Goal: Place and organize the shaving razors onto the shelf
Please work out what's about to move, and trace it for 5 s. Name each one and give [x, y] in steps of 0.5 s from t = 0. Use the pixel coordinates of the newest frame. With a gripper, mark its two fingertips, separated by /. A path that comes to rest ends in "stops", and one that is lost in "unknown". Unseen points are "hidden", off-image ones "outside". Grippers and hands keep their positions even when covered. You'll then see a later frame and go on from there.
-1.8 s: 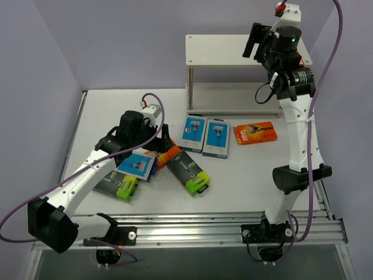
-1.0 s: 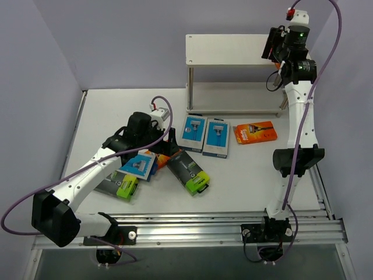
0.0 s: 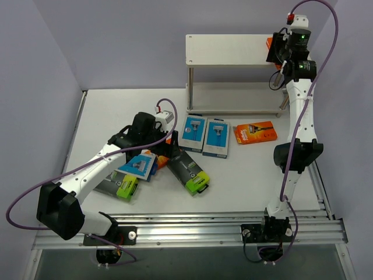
orange Gillette razor box: [284, 53] [284, 53] [284, 53] [284, 53] [284, 53] [285, 53] [286, 53] [289, 53] [292, 54] stops
robot's left gripper: [165, 147]/[180, 153] [166, 148]/[181, 154] [167, 150]/[182, 155] [167, 151]/[182, 157] [167, 151]/[182, 157] [168, 152]/[182, 158] [168, 154]/[183, 159] [169, 154]/[183, 159] stops
robot's right gripper: [271, 53]/[286, 55] [271, 53]/[285, 54] [271, 50]/[286, 52] [270, 49]/[290, 51] [268, 50]/[293, 51] [271, 51]/[296, 51] [273, 52]/[298, 52] [278, 52]/[304, 53] [280, 52]/[306, 52] stops

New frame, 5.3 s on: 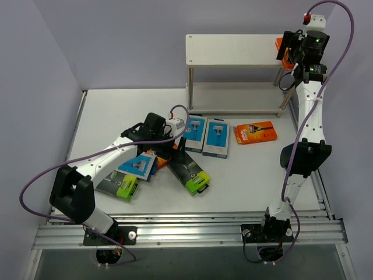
orange Gillette razor box: [294, 54] [294, 54] [294, 54] [294, 54] [294, 54] [293, 53] [293, 52] [292, 50] [292, 48] [291, 45] [291, 43]
robot's left gripper: [173, 157]/[186, 163] [172, 157]/[186, 163] [168, 149]/[183, 158] [159, 153]/[175, 161] [159, 152]/[175, 161] [160, 153]/[175, 162] [161, 154]/[176, 163] stops
robot's right gripper: [283, 50]/[309, 53] [289, 41]/[316, 46] [300, 54]/[312, 59] [293, 78]/[300, 84] [292, 70]/[299, 78] [292, 64]/[298, 72] [289, 61]/[295, 68] [291, 59]/[295, 65] [292, 58]/[295, 62] stops

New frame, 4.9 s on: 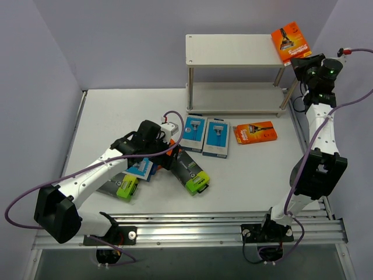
orange Gillette razor box: [291, 43] [296, 44] [299, 46] stops
robot's left gripper: [161, 156]/[177, 165] [161, 157]/[176, 166] [161, 157]/[176, 166] [161, 158]/[176, 167] [161, 158]/[176, 167] [159, 158]/[175, 167] [152, 152]/[169, 161] [140, 146]/[159, 152] stops
robot's right gripper: [293, 59]/[293, 61] [298, 59]/[299, 61] [300, 59]/[301, 60] [299, 55]/[301, 66] [298, 53]/[303, 70] [304, 53]/[311, 71] [305, 60]/[318, 77] [249, 97]/[267, 104] [241, 132]/[256, 136] [240, 142]/[255, 146] [238, 141]/[248, 143]

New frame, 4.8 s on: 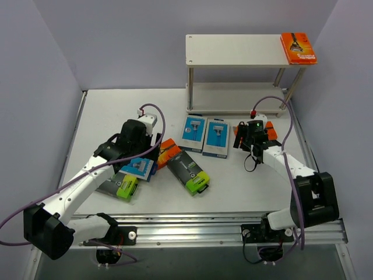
orange Gillette razor box: [255, 132] [255, 132] [255, 132] [256, 132] [256, 132] [256, 132] [257, 132] [257, 133] [258, 135] [250, 134] [217, 142]
robot's left gripper: [139, 145]/[158, 151] [142, 146]/[161, 153] [144, 147]/[162, 154] [145, 148]/[163, 154] [146, 148]/[164, 155] [146, 148]/[164, 154] [146, 148]/[164, 154] [147, 148]/[164, 155] [147, 148]/[164, 155] [147, 147]/[164, 153] [151, 141]/[167, 150]
robot's right gripper: [237, 143]/[251, 146] [236, 133]/[246, 134] [234, 133]/[242, 133] [237, 133]/[242, 133] [236, 135]/[241, 135] [235, 136]/[240, 135] [236, 134]/[240, 133] [237, 135]/[241, 134] [239, 132]/[241, 132] [233, 123]/[235, 123] [218, 128]/[219, 127]

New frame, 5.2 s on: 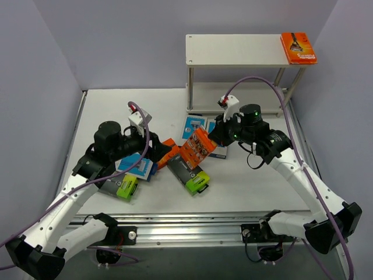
orange Gillette razor box: [198, 148] [195, 148] [190, 157] [192, 162] [187, 154] [176, 141] [169, 129] [170, 120] [169, 119] [170, 119] [169, 123]
robot's left gripper: [157, 135]/[171, 147] [170, 136]/[176, 157] [181, 140]/[182, 161] [189, 143]/[189, 157] [187, 147]/[187, 152] [167, 128]/[171, 133] [171, 128]/[174, 133] [182, 126]/[185, 129] stops
robot's right gripper: [208, 136]/[210, 135] [201, 144]/[202, 142] [199, 150]/[200, 149] [200, 153]/[200, 152] [199, 148]/[201, 143] [196, 129]/[207, 123] [195, 114]/[204, 116] [193, 118]/[201, 121] [190, 120]/[195, 122] [187, 124]/[190, 126] [187, 124]/[190, 126]

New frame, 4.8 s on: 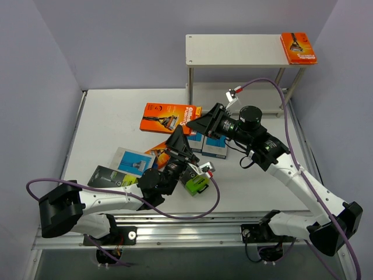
orange Gillette razor box: [170, 119] [168, 133] [167, 131] [166, 130] [167, 131] [168, 132] [169, 133] [171, 130] [189, 103] [221, 56] [245, 47]
robot's left gripper: [181, 125]/[184, 128] [179, 124]/[186, 131] [176, 128]/[181, 135] [175, 132]/[177, 135] [176, 133]/[178, 136] [178, 134]/[180, 137] [178, 135]/[180, 138] [167, 131]/[179, 143] [156, 130]/[173, 144] [152, 130]/[172, 143] [152, 130]/[173, 143]
robot's right gripper: [187, 124]/[190, 126] [186, 125]/[189, 127] [187, 125]/[189, 127] [186, 127]/[189, 129] [186, 128]/[189, 130] [185, 130]/[189, 132] [184, 132]/[187, 133] [185, 130]/[189, 132] [204, 103]/[207, 106] [232, 61]/[235, 66] [252, 55]/[254, 61]

